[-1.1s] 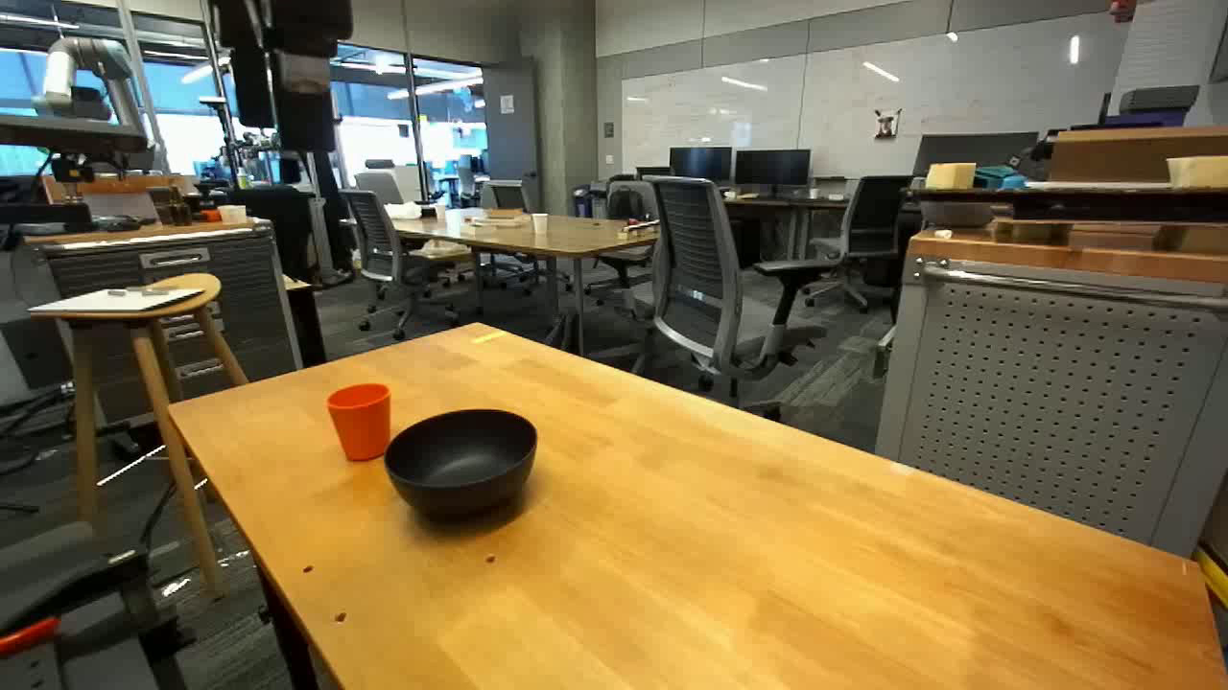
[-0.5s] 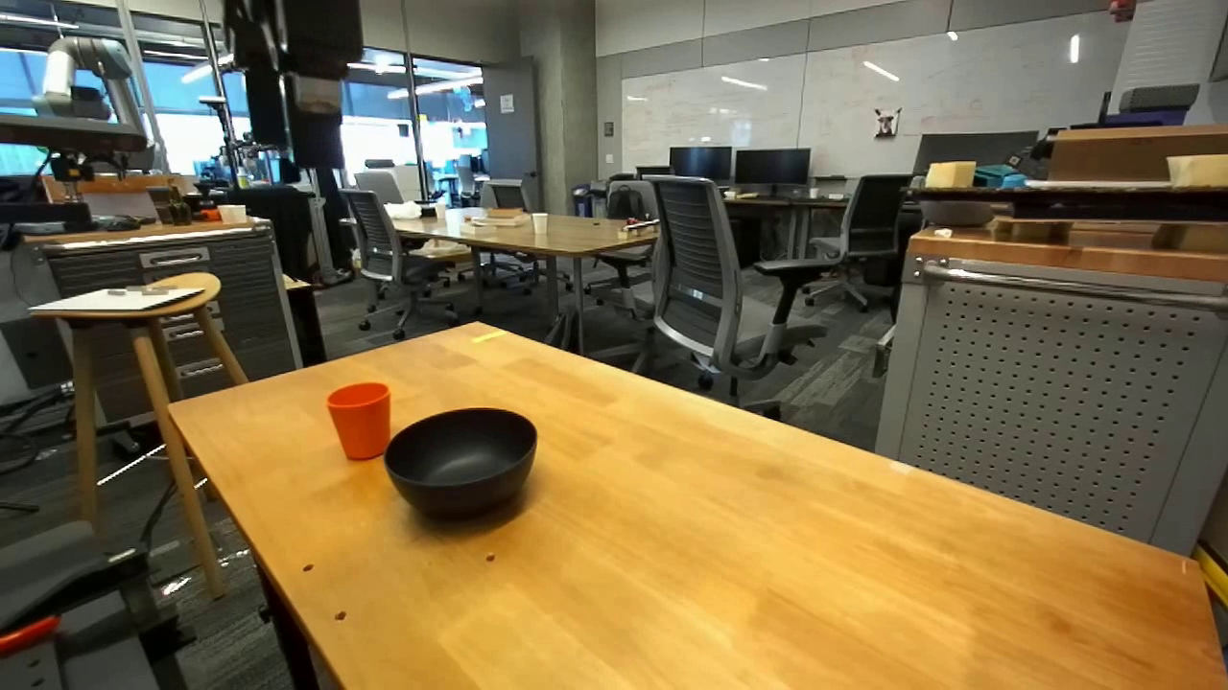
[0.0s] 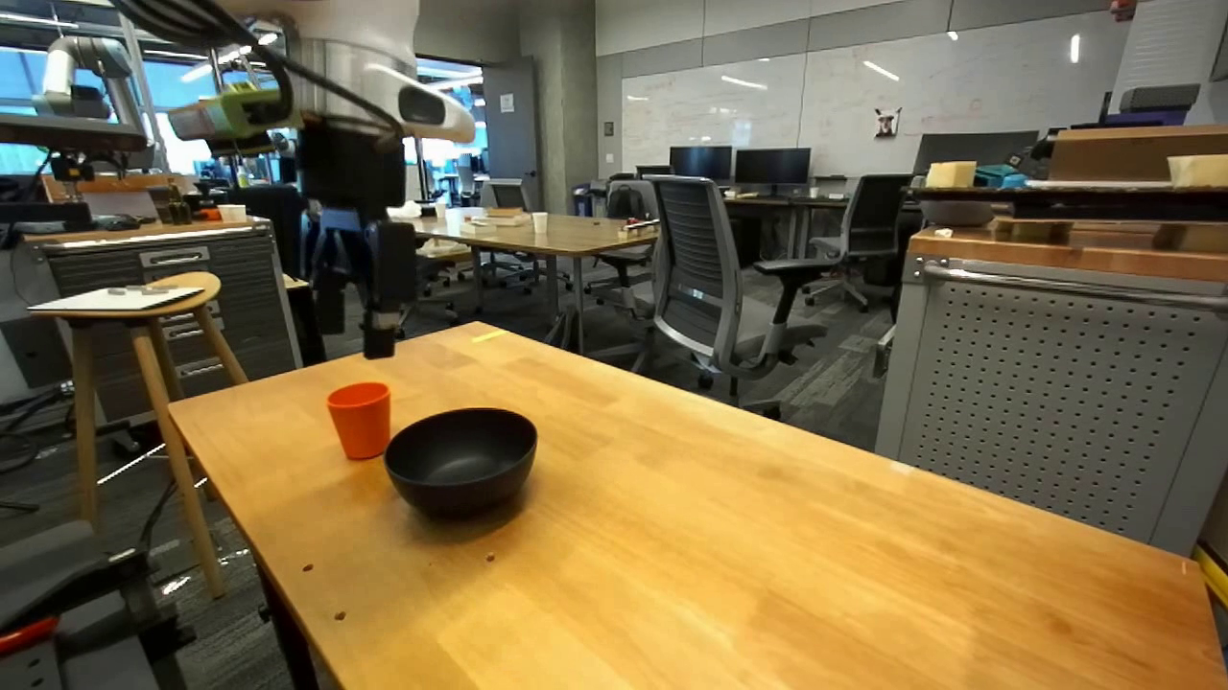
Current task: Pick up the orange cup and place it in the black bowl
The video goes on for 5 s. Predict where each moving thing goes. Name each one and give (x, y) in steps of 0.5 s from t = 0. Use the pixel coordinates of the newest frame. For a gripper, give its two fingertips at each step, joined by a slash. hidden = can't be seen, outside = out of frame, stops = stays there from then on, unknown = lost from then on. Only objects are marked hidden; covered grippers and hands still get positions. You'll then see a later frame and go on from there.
orange cup: (361, 422) (361, 422) (361, 422) (361, 422) (382, 392) (409, 355) (436, 318) (480, 368) (432, 447) (438, 455) (441, 455)
gripper: (380, 359)/(333, 339) (373, 433)/(325, 416) (379, 408)/(328, 400) (407, 410)/(361, 407) (412, 442)/(395, 441) (415, 430)/(410, 430) (463, 332)/(458, 332) (507, 386)/(503, 385) (446, 480)/(444, 477) (449, 480)/(445, 476) (480, 465)/(454, 446)

